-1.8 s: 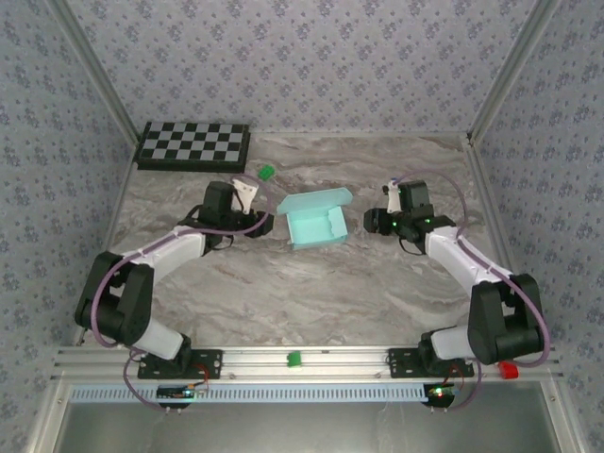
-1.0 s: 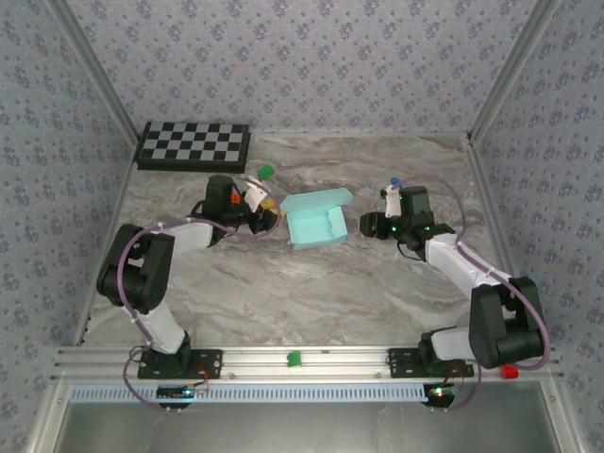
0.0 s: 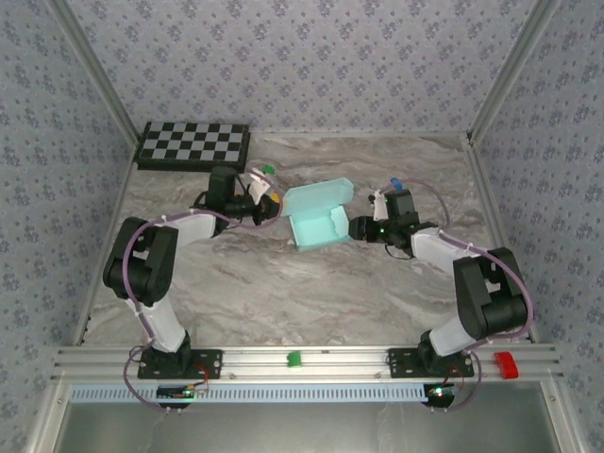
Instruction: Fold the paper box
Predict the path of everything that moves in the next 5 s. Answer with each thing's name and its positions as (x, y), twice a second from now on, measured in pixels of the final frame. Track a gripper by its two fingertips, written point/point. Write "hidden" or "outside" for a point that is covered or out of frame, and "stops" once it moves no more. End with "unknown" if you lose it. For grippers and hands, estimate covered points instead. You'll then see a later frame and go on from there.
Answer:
robot's right gripper: (351, 228)/(364, 229) (347, 227)/(360, 228) (343, 225)/(356, 226) (340, 228)/(351, 229) (342, 228)/(352, 228) (345, 228)/(354, 227) (345, 228)/(355, 228) (347, 227)/(356, 227) (350, 227)/(358, 227) (349, 227)/(355, 227) (349, 227)/(353, 226)

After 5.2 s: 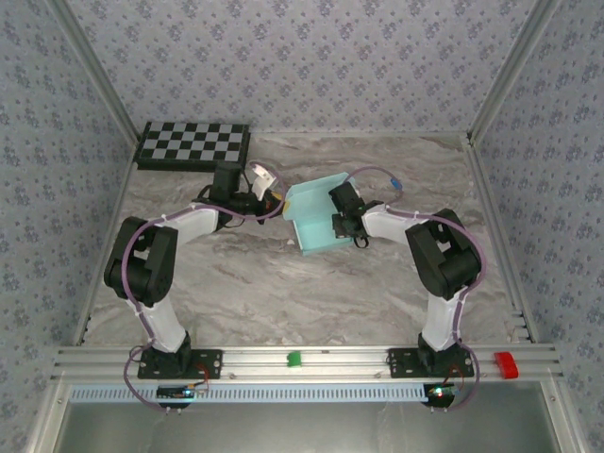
robot's left gripper: (287, 203)/(287, 203) (286, 204)/(286, 204) (285, 204)/(285, 204) (285, 202)/(286, 203) (279, 193)/(288, 202) (259, 183)/(274, 192) (233, 180)/(254, 186) (216, 198)/(240, 199) (215, 198)/(240, 199) (216, 202)/(241, 202) (218, 206)/(242, 206)
robot's right gripper: (348, 227)/(351, 226) (346, 226)/(353, 226) (339, 227)/(353, 227) (339, 230)/(355, 230) (336, 233)/(350, 233) (332, 230)/(347, 230) (346, 232)/(364, 232) (374, 222)/(393, 225) (401, 203)/(417, 208) (400, 180)/(413, 181) (399, 184)/(409, 184)

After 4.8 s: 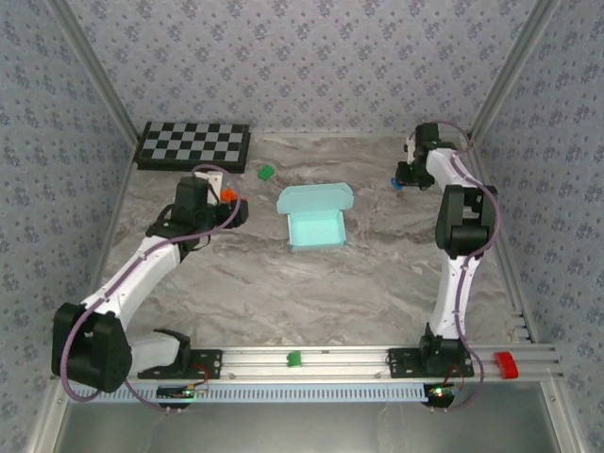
small key with blue tag: (397, 187) hidden (397, 187) (397, 187) hidden hidden (371, 219) (358, 220) (336, 221) (314, 223) (314, 227)
robot's right gripper: (402, 182)/(412, 183) (395, 186)/(405, 185) (396, 188)/(404, 187) (398, 189)/(403, 188) (402, 189)/(403, 189) (411, 191)/(411, 191) (392, 216)/(393, 216) (347, 232)/(347, 232) (325, 226)/(325, 226) (320, 226)/(320, 226) (316, 226)/(323, 225)

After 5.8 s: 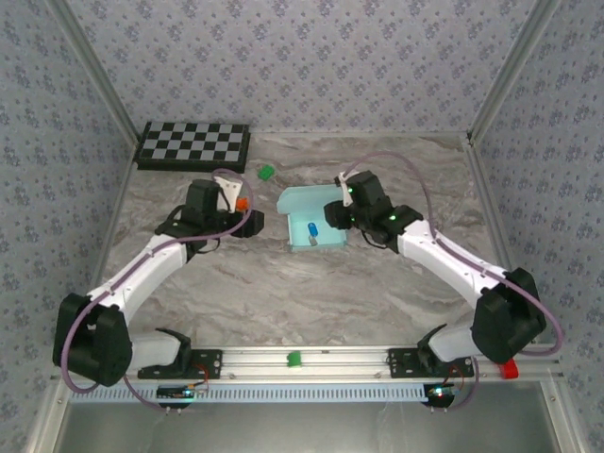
mint green paper box: (315, 216) (315, 216) (315, 216) (315, 216) (315, 216) (315, 214) (316, 212) (316, 210) (315, 208) (315, 205) (314, 203)
small key with blue tag: (312, 233) (312, 233) (312, 233) (312, 233) (312, 233) (312, 232) (312, 231) (312, 229) (312, 226) (312, 223) (312, 220)
robot's left gripper: (239, 213)/(260, 217) (257, 201)/(276, 208) (269, 196)/(285, 202) (275, 199)/(287, 204) (277, 201)/(286, 204) (278, 202)/(285, 204) (281, 199)/(286, 200) (282, 194)/(286, 195) (282, 188)/(288, 189) (286, 186)/(290, 187) (287, 191)/(289, 192)
robot's right gripper: (330, 210)/(344, 206) (353, 206)/(369, 201) (349, 208)/(364, 203) (344, 199)/(356, 194) (343, 200)/(353, 197) (344, 199)/(351, 197) (345, 200)/(348, 199) (344, 198)/(347, 198) (343, 194)/(346, 194) stops

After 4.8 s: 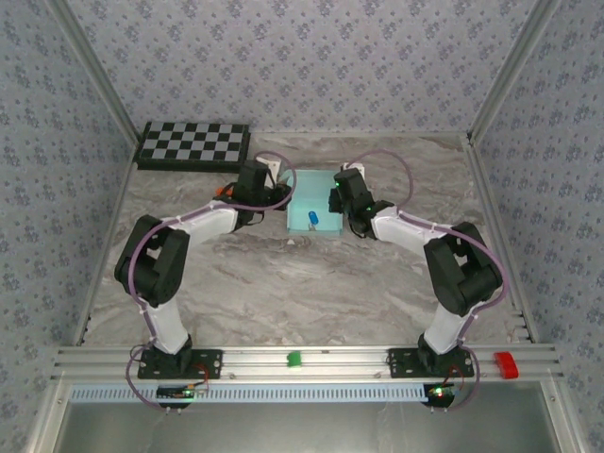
mint green paper box: (314, 203) (314, 202) (313, 203) (313, 206) (313, 210) (312, 214) stops
robot's left gripper: (286, 191)/(288, 191) (287, 191)/(290, 192) (287, 193)/(292, 193) (289, 194)/(293, 194) (289, 198)/(292, 198) (289, 207)/(292, 207) (288, 217)/(291, 217) (283, 220)/(289, 221) (275, 223)/(288, 225) (254, 226)/(269, 229) (229, 201)/(245, 198)
robot's right gripper: (341, 193)/(343, 193) (340, 192)/(342, 192) (339, 193)/(341, 193) (339, 195)/(341, 195) (340, 199)/(341, 200) (340, 208)/(341, 208) (340, 217)/(341, 217) (337, 220)/(346, 220) (337, 222)/(354, 222) (351, 231)/(369, 231) (372, 218)/(390, 220)

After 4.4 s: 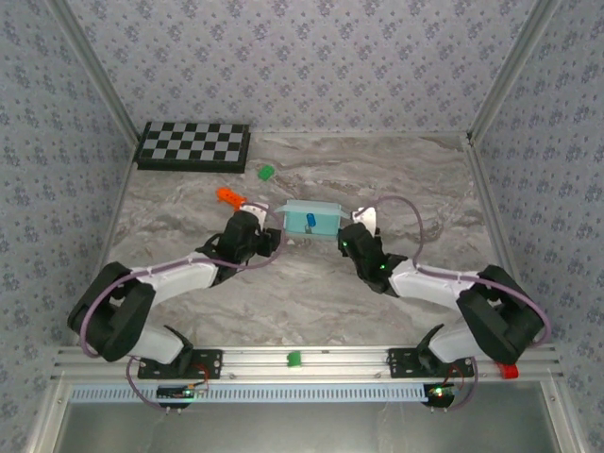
mint green paper box: (311, 219) (311, 219) (311, 219) (311, 219) (311, 219) (312, 221) (309, 223) (302, 228) (300, 231) stops
robot's left gripper: (260, 228)/(275, 231) (227, 208)/(243, 206) (262, 188)/(277, 185) (278, 200)/(290, 197) (280, 208)/(291, 205) (282, 218)/(290, 216) (281, 221)/(287, 219) (272, 239)/(279, 236) (264, 242)/(278, 238) (258, 206)/(279, 206) (273, 215)/(290, 216)
robot's right gripper: (347, 229)/(365, 229) (371, 225)/(390, 227) (350, 196)/(367, 199) (335, 204)/(350, 207) (335, 211)/(349, 215) (335, 219)/(344, 221) (330, 214)/(337, 216) (314, 213)/(320, 212) (314, 212)/(326, 210) (338, 209)/(352, 210) (351, 236)/(365, 238)

